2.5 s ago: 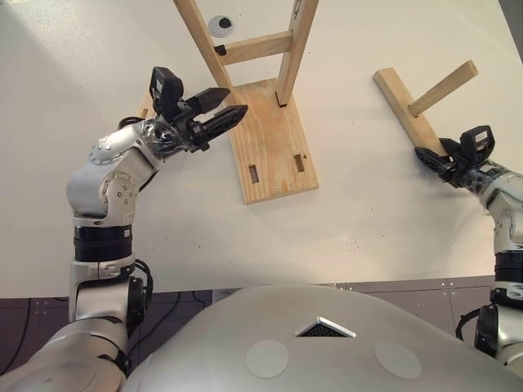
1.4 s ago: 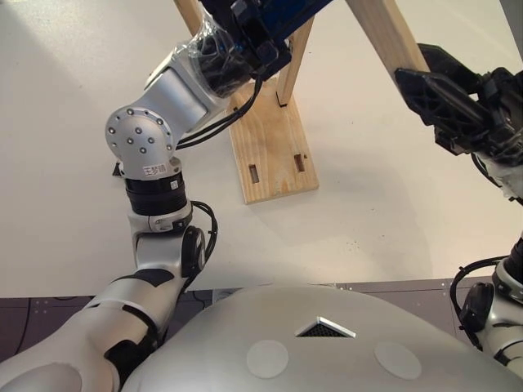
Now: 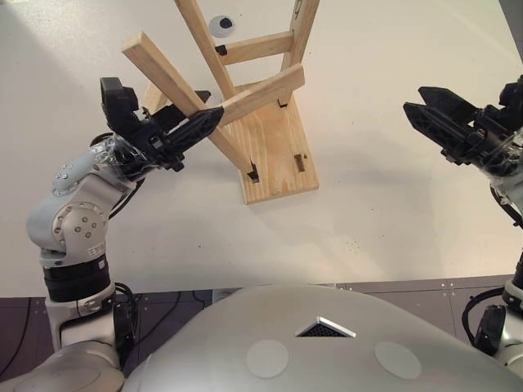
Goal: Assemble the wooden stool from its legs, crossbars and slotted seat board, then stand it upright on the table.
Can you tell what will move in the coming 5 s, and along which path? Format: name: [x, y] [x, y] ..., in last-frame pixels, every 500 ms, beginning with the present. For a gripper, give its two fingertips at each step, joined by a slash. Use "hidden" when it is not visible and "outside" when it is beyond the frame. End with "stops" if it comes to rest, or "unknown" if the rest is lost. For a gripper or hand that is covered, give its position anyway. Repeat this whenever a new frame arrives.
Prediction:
wooden leg with crossbar: [208, 103] [231, 124] [248, 142] [244, 147] stops
slotted wooden leg: [148, 121] [148, 121] [148, 121] [148, 121] [148, 121] [148, 121] hidden hidden [260, 7] [299, 11] [359, 31]
left gripper: [224, 109]/[210, 92] [244, 136]/[231, 114] [256, 164]/[242, 136] [222, 179]/[202, 151] [156, 144]/[123, 126] [149, 150]/[125, 140] outside outside [265, 24]/[235, 1] [244, 56]/[217, 24] [219, 121]/[202, 83]
right gripper: [404, 105]/[418, 89] [399, 110]/[414, 94] [395, 115]/[411, 98] [395, 118]/[412, 101] [393, 123]/[410, 106] [390, 123]/[407, 106] [414, 76]/[429, 64] outside outside outside [389, 22]/[413, 18]

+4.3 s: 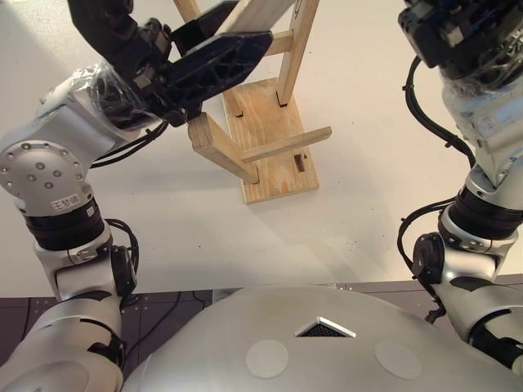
wooden leg with crossbar: [244, 147] [244, 147] [244, 147] [242, 143] [226, 142] [221, 141] [220, 139] [219, 137] [214, 135] [208, 133] [229, 130]
slotted wooden leg: [263, 8] [353, 16] [369, 54] [367, 87] [364, 112] [356, 117] [347, 118] [337, 119] [327, 118] [317, 117] [326, 106]
stool seat board with two legs: [263, 106] [263, 106] [263, 106] [263, 106] [256, 108] [255, 107] [256, 105] [257, 103] [253, 102] [250, 102] [253, 99]
left gripper: [273, 35]/[240, 2] [201, 88]/[182, 56] [246, 171]/[231, 124] [258, 170]/[249, 133] [245, 168]/[240, 137] [241, 168]/[238, 138] [239, 167]/[238, 138] [238, 167]/[239, 137] [234, 163]/[233, 134] [231, 159]/[228, 131] [229, 162]/[223, 132]
right gripper: outside [406, 0]/[429, 0] [364, 56]/[389, 45] [346, 100]/[370, 83] [342, 131]/[351, 106] [334, 140]/[337, 112] [325, 145]/[325, 114] [315, 149]/[314, 117] [306, 148]/[306, 117] [296, 147]/[297, 118] [292, 151]/[299, 122]

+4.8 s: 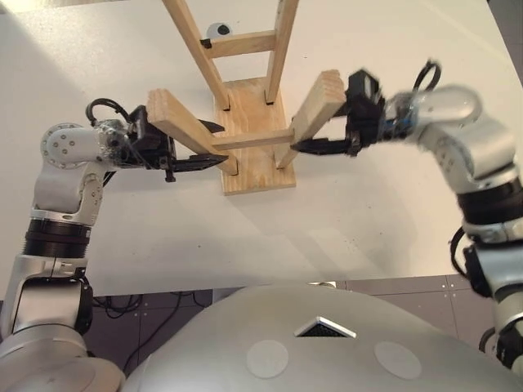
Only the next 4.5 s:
wooden leg with crossbar: [205, 132] [265, 126] [324, 120] [342, 120] [358, 108] [357, 91] [363, 77] [372, 70] stops
slotted wooden leg: [311, 116] [349, 90] [387, 64] [376, 56] [348, 73] [328, 115] [335, 122] [343, 117] stops
stool seat board with two legs: [248, 101] [261, 95] [275, 89] [265, 101] [251, 125] [258, 147] [280, 140] [290, 133] stops
left gripper: [229, 157]/[225, 129] [229, 169]/[220, 135] [230, 181]/[215, 142] [238, 174]/[222, 125] [240, 192]/[229, 145] [228, 179]/[224, 165] [210, 135]/[211, 140] [210, 132]/[212, 132] [224, 147]/[223, 137] [239, 161]/[235, 141]
right gripper: [290, 147]/[293, 118] [295, 157]/[309, 128] [300, 167]/[326, 138] [301, 165]/[327, 146] [309, 169]/[331, 157] [321, 155]/[331, 152] [361, 110]/[355, 131] [377, 110]/[372, 130] [362, 142]/[368, 143] [347, 174]/[364, 156]

